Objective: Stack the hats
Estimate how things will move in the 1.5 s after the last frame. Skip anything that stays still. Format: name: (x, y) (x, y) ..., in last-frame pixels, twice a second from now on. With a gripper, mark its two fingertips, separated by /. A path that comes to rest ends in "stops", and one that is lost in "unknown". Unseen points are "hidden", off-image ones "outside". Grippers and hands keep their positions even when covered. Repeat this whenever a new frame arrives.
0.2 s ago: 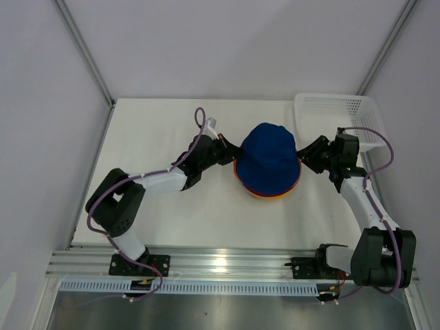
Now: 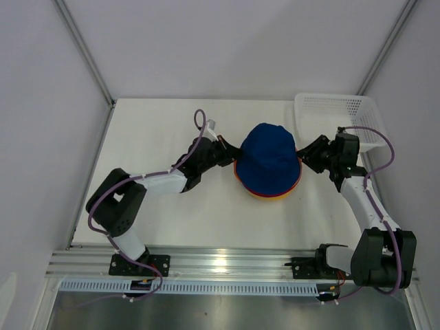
robot's left gripper: (243, 153)/(243, 153) (222, 159)/(240, 156) (168, 144)/(191, 145) (154, 180)/(176, 179)
robot's right gripper: (296, 153)/(302, 159) (317, 117)/(337, 130) (334, 125)/(358, 137) (323, 154)/(345, 164)

